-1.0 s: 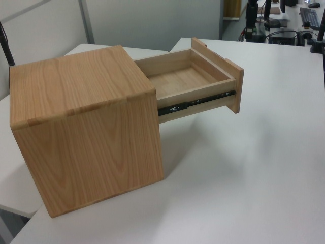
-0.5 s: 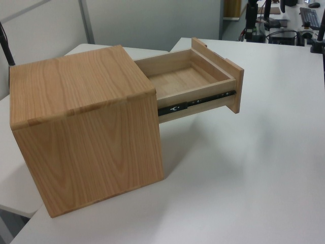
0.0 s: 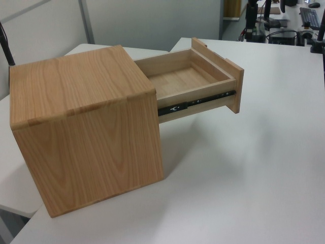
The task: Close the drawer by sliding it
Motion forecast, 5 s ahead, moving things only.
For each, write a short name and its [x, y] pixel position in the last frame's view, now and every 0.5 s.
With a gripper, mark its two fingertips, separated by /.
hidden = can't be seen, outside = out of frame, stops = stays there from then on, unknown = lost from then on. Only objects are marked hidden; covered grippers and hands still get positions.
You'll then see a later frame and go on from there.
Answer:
wooden drawer: [191, 81] [191, 81] [191, 81] [189, 82] [171, 86] [138, 93] [116, 98] [103, 101] [101, 101] stops
gripper: [249, 29]/[248, 39] [249, 31]/[250, 40] [244, 46]/[250, 56] [234, 70]/[235, 71] [217, 79]/[217, 79] [191, 91]/[191, 91] [166, 94]/[166, 94] [153, 94]/[153, 94] [150, 85]/[147, 84] [191, 59]/[177, 62] [239, 37]/[221, 44]

